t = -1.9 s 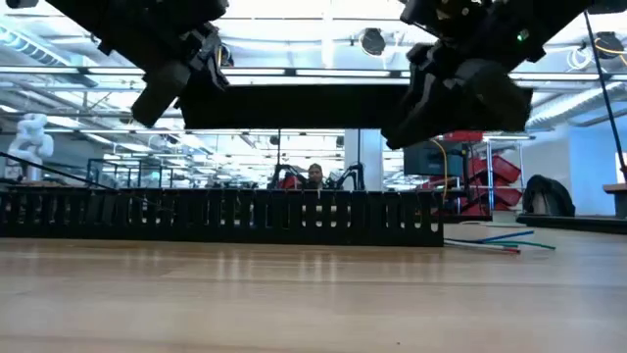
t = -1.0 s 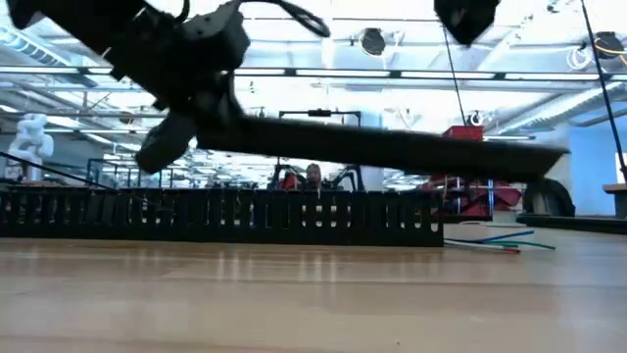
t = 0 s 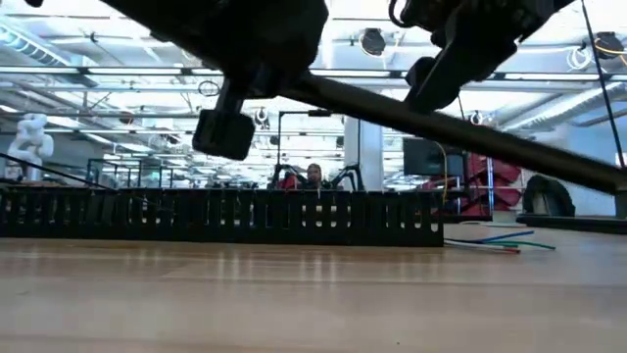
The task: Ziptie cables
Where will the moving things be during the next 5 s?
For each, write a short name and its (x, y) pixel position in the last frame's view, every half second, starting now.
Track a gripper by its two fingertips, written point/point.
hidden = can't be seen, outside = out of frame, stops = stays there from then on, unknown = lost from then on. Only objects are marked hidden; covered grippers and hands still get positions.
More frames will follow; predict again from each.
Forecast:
long black duct cover: (436, 126) (452, 128) (455, 128) (456, 135) (467, 155) (467, 154) (468, 152) (467, 150) stops
left gripper: (297, 94)/(310, 76) (306, 97)/(316, 77) (312, 101)/(322, 82) (291, 111)/(300, 88) (236, 124)/(242, 115) (202, 183)/(209, 176) (161, 168)/(169, 162) (165, 146)/(173, 141) (191, 147)/(198, 140) (197, 146)/(205, 138) (196, 161)/(205, 153)
right gripper: (412, 112)/(406, 83) (406, 163)/(411, 102) (413, 165)/(416, 110) (433, 173)/(426, 129) (454, 190)/(441, 181) (453, 190)/(439, 182) (458, 189)/(444, 182) (458, 187)/(443, 181) (454, 185)/(439, 179) stops

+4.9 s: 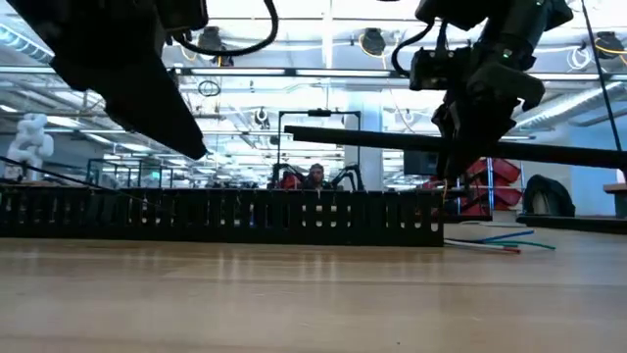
black slotted cable duct: (216, 216) (216, 216) (216, 216) (216, 216) (216, 216) (216, 216) (216, 216) (216, 216) (208, 216) (191, 214) (208, 210)
bundle of colored wires: (269, 227) (269, 227) (269, 227) (269, 227) (269, 227) (269, 227) (269, 227) (269, 227) (261, 227) (223, 224) (227, 219)
left gripper: (198, 160)/(207, 152) (189, 165)/(198, 158) (183, 150)/(192, 144) (174, 147)/(184, 139) (173, 169)/(183, 161) (173, 189)/(183, 182) (153, 182)/(167, 176) (143, 190)/(158, 180) (132, 217)/(148, 207) (131, 234)/(144, 226) (142, 229)/(154, 222)

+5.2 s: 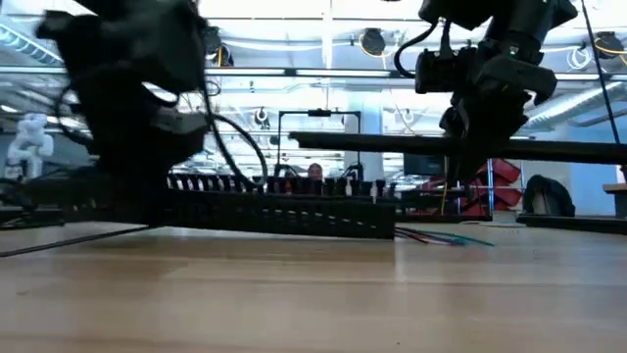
long black duct cover: (472, 147) (485, 157) (480, 161) (482, 166) (489, 152) (496, 139) (502, 130) (505, 140) (508, 154) (511, 187) (503, 178)
black slotted cable duct: (225, 208) (223, 213) (205, 213) (205, 213) (204, 213) (204, 213) (204, 213) (203, 213) (204, 213) (211, 213) (214, 213)
bundle of colored wires: (245, 217) (238, 223) (223, 223) stops
left gripper: (149, 225)/(161, 218) (158, 230)/(170, 225) (158, 173)/(175, 159) (251, 152)/(264, 146) (279, 180)/(290, 173) (308, 209)/(317, 200) (325, 231)/(333, 221) (297, 227)/(306, 219) (275, 224)/(286, 217) (280, 220)/(290, 214) (280, 220)/(290, 214)
right gripper: (463, 187)/(449, 183) (484, 194)/(469, 189) (470, 197)/(455, 187) (482, 198)/(461, 190) (491, 184)/(469, 177) (500, 169)/(478, 164) (505, 160)/(484, 156) (499, 173)/(482, 169) (497, 191)/(483, 186) (511, 232)/(496, 224) (499, 224)/(485, 216)

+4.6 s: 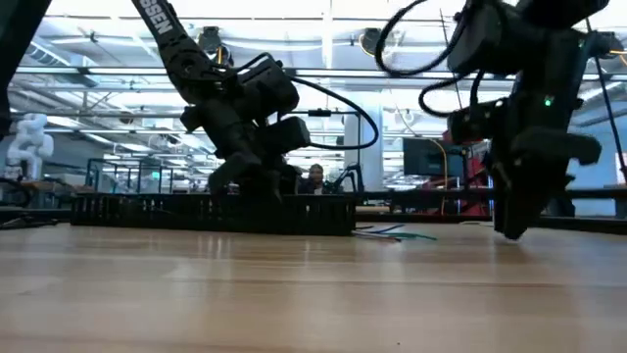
long black duct cover: (511, 194) (501, 175) (491, 155) (486, 159) (486, 178) (485, 198) (485, 197) (485, 197) (485, 198) (485, 198) (482, 211)
right gripper: (513, 240)/(499, 231) (495, 220)/(482, 212) (477, 199)/(464, 192) (474, 203)/(461, 197) (481, 223)/(467, 217) (489, 243)/(473, 237) (486, 243)/(472, 235) (486, 242)/(472, 235) (490, 243)/(475, 236) (492, 243)/(476, 236) (494, 235)/(474, 227)

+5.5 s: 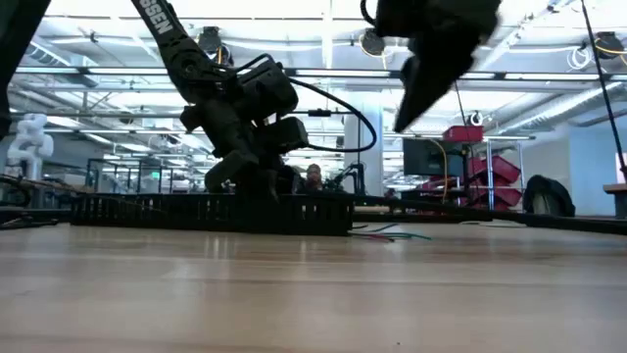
long black duct cover: (480, 213) (480, 213) (479, 198) (478, 199) (470, 200) (464, 200) (462, 200) stops
black slotted cable duct: (211, 213) (211, 213) (211, 213) (216, 213) (207, 213) (187, 212) (192, 212) (201, 212) (204, 212) (207, 212) (211, 212)
bundle of colored wires: (218, 223) (218, 223) (218, 223) (222, 223) (215, 223) (202, 223) (206, 223) (213, 223) (215, 223) (218, 223) (222, 223)
left gripper: (279, 220)/(291, 214) (279, 220)/(291, 214) (279, 220)/(291, 214) (284, 219)/(296, 213) (297, 207)/(308, 197) (235, 223)/(250, 215) (233, 225)/(247, 217) (241, 224)/(252, 216) (244, 224)/(255, 216) (247, 224)/(257, 216) (251, 224)/(261, 216)
right gripper: (399, 133)/(395, 128) (353, 175)/(348, 170) (325, 194)/(319, 190) (323, 195)/(317, 191) (311, 194)/(305, 189) (305, 195)/(300, 190) (304, 196)/(298, 191) (304, 196)/(298, 191) (306, 196)/(301, 191) (307, 196)/(301, 191) (305, 188)/(300, 184)

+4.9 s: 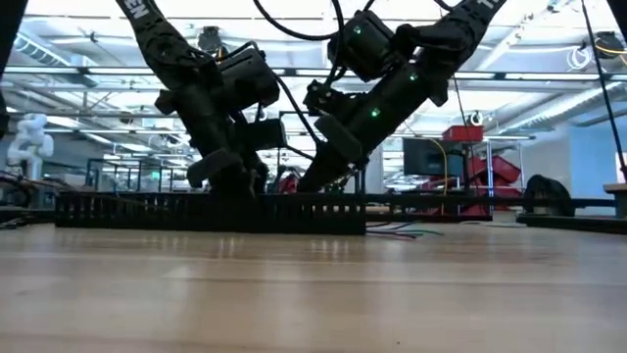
long black duct cover: (458, 201) (461, 203) (459, 199) (458, 201) (457, 199) (451, 199) (449, 199) (443, 199) (438, 199) (427, 200) (404, 199)
black slotted cable duct: (211, 212) (215, 212) (215, 212) (216, 212) (218, 212) (218, 212) (218, 212) (214, 212) (211, 212) (213, 212) (192, 212)
bundle of colored wires: (221, 223) (226, 223) (226, 223) (226, 223) (228, 223) (228, 223) (229, 223) (225, 223) (221, 223) (223, 223) (204, 223)
left gripper: (250, 224)/(261, 216) (254, 224)/(265, 216) (252, 224)/(263, 216) (252, 224)/(263, 216) (252, 224)/(263, 216) (252, 224)/(263, 216) (243, 224)/(257, 216) (226, 224)/(240, 216) (210, 224)/(222, 216) (220, 224)/(232, 216) (226, 224)/(238, 216)
right gripper: (302, 195)/(296, 190) (320, 162)/(315, 157) (304, 196)/(298, 191) (307, 194)/(300, 190) (317, 194)/(310, 190) (292, 195)/(285, 191) (290, 195)/(283, 191) (284, 195)/(277, 191) (277, 194)/(270, 190) (305, 162)/(300, 157) (264, 195)/(257, 191)

